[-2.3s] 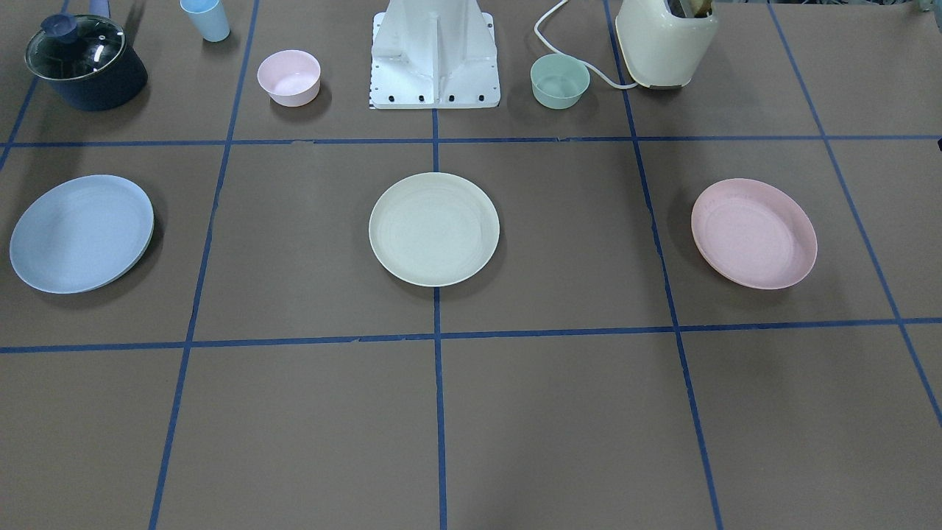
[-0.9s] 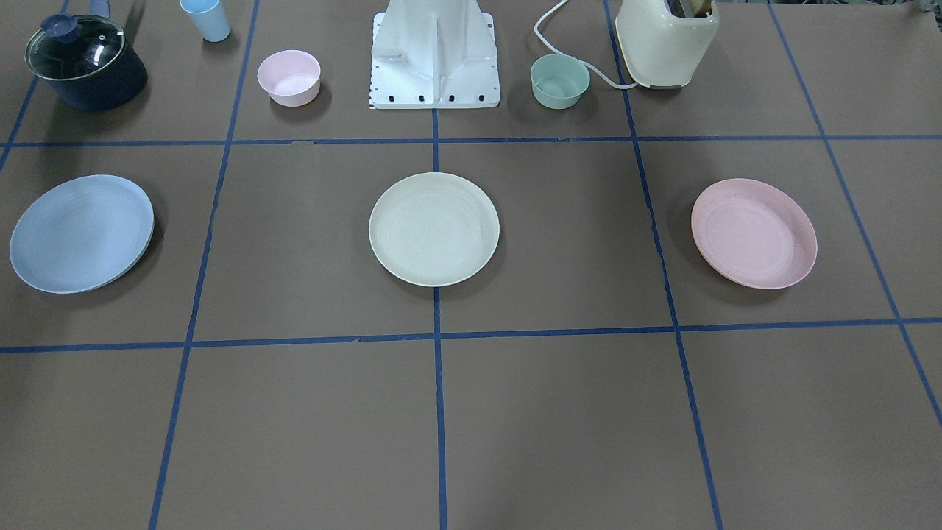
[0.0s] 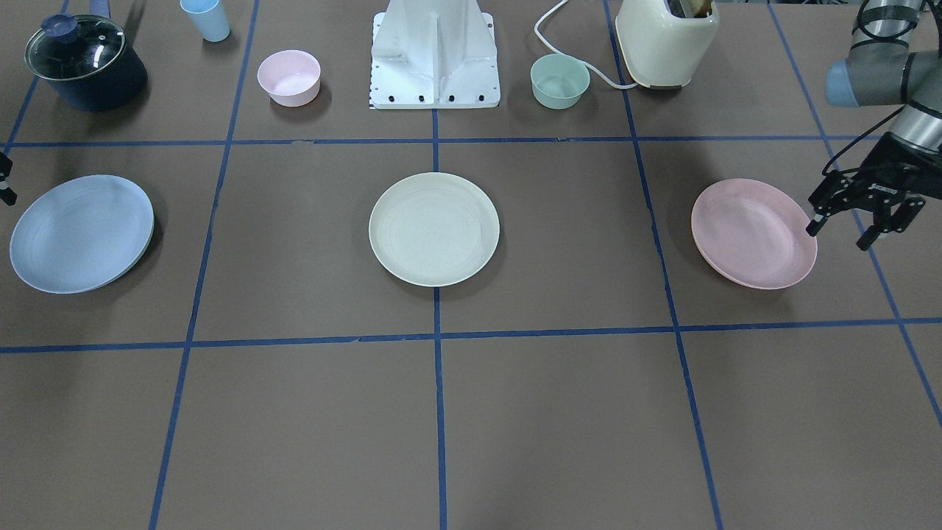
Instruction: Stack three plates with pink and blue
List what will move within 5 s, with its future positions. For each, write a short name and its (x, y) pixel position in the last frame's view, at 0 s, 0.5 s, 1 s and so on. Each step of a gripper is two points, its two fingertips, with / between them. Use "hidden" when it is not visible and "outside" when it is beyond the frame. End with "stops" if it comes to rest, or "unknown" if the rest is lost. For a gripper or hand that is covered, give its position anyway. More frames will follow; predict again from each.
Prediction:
pink plate: (754, 233) (754, 233) (749, 231) (733, 225) (664, 216) (557, 206) (449, 196) (444, 207) (439, 218) (434, 228) (434, 228)
robot's left gripper: (858, 250)/(809, 236) (824, 253)/(787, 247) (815, 253)/(793, 249) (792, 240)/(790, 240) (749, 204)/(747, 203) (643, 191)/(641, 190) (520, 202)/(518, 201) (497, 202)/(495, 202) (495, 213)/(492, 213) (511, 216)/(484, 212) (586, 217)/(535, 200)

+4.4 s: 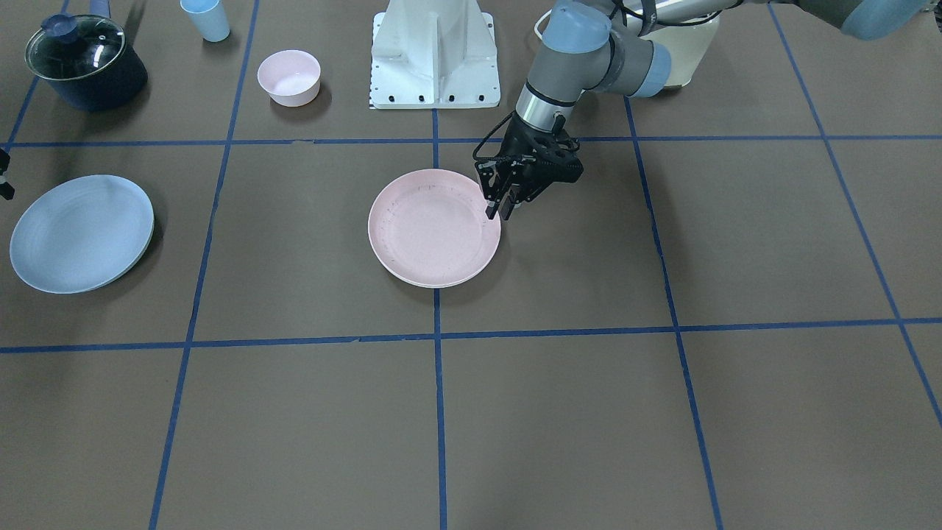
blue plate: (81, 234) (81, 234) (81, 234) (81, 234) (81, 234) (93, 233) (110, 231) (180, 229) (295, 218) (375, 209) (410, 209)
robot's left gripper: (508, 216)/(485, 214) (568, 216)/(518, 200) (716, 223)/(661, 198) (752, 223)/(695, 197) (752, 223)/(695, 197) (753, 223)/(696, 198) (761, 224)/(703, 198) (889, 221)/(820, 196) outside outside outside
robot's right gripper: (16, 195)/outside (20, 189)/outside (9, 188)/outside (24, 207)/outside (38, 222)/outside (34, 230)/(19, 232) (49, 234)/(46, 235) (122, 257)/(119, 258) (235, 240)/(234, 241) (329, 220)/(327, 221) (367, 213)/(365, 214)

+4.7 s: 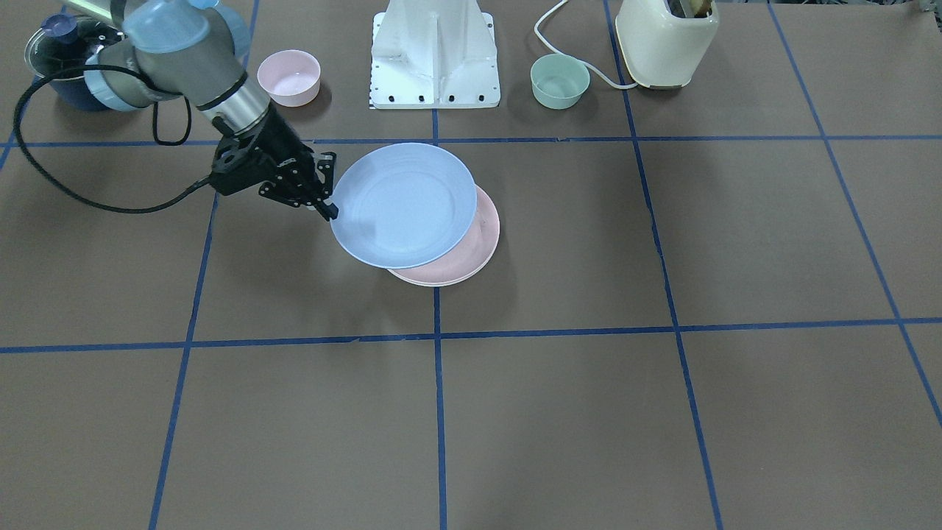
blue plate: (403, 205) (416, 212) (428, 220) (438, 227) stops
robot's right gripper: (355, 215)/(352, 216) (368, 215)/(366, 215) (376, 224)/(374, 224) (378, 231)/(362, 234) (364, 217)/(311, 223) (243, 245)/(181, 257) (14, 250)/outside outside outside outside outside

